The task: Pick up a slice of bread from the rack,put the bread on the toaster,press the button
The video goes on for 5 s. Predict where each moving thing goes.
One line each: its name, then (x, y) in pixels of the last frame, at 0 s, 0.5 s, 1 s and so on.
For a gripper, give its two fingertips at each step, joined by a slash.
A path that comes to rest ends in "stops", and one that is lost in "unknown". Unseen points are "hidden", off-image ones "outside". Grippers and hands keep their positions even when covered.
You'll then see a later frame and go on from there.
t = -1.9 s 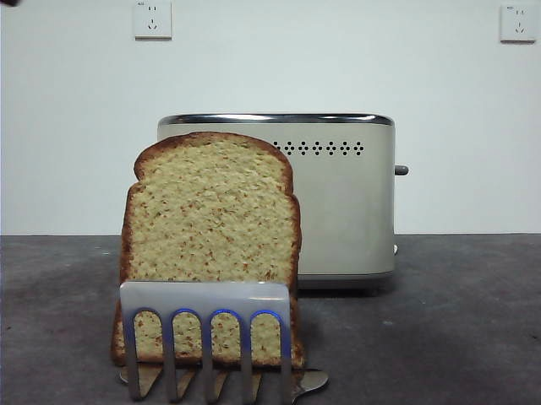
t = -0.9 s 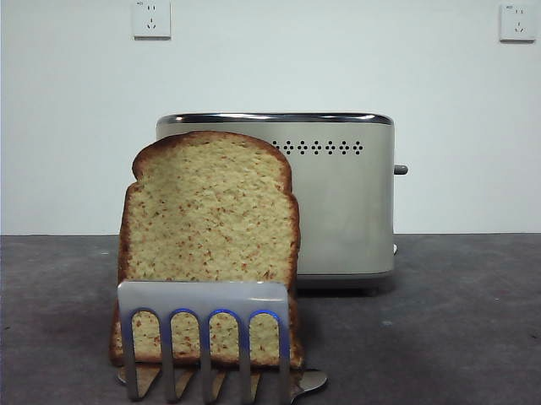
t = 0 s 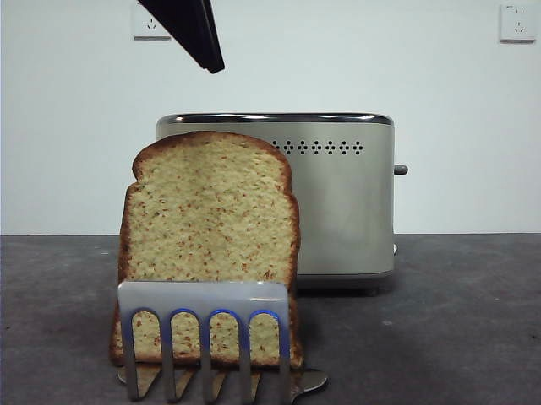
slice of bread: (209, 251) (209, 251) (209, 251) (208, 247) (214, 158) (217, 6) (275, 18) (275, 37) (267, 58) (270, 109) (272, 139)
left gripper: (217, 70)/(205, 66) (222, 122)/(216, 117) (225, 152)/(225, 145) (218, 157)/(218, 151) (211, 84)/(211, 80) outside outside outside (259, 4)/(258, 4) (267, 60)/(266, 59) (275, 92)/(273, 91)

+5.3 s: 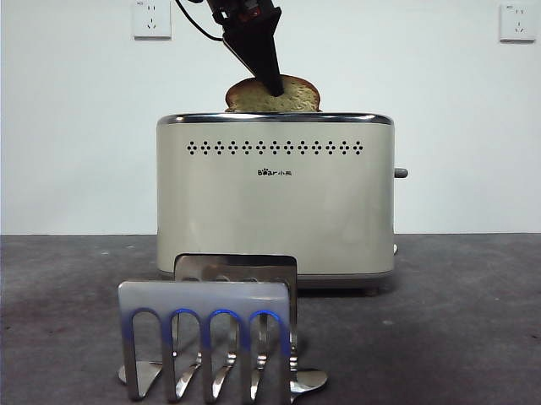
slice of bread: (273, 142) (272, 137) (272, 135) (272, 135) (272, 135) (272, 141) (272, 170) (272, 175) stops
grey toaster lever: (402, 173) (402, 173) (402, 173) (402, 173) (402, 173) (402, 179) (402, 206) (402, 216) stops
right gripper: outside (489, 58)/(491, 63) (451, 66)/(453, 71) (408, 103)/(410, 106) (398, 142)/(401, 145) (397, 170)/(399, 173) (394, 196)/(397, 199) (393, 205)/(396, 209) (394, 207)/(397, 210) stops

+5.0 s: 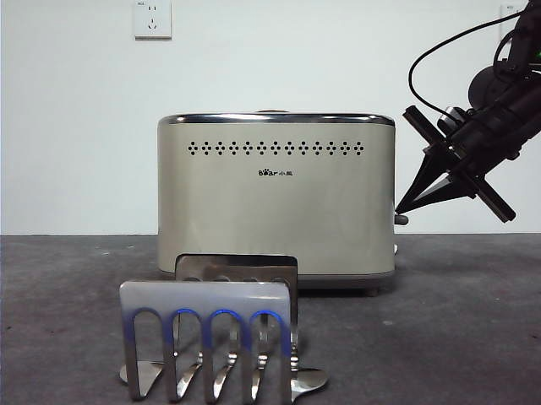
slice of bread: (272, 177) (272, 168) (272, 139) stops
grey toaster lever: (402, 220) (401, 200) (402, 176) stops
right gripper: (396, 210)/(398, 213) (395, 190)/(398, 194) (415, 94)/(418, 97) (449, 0)/(452, 1) outside outside outside outside outside outside outside

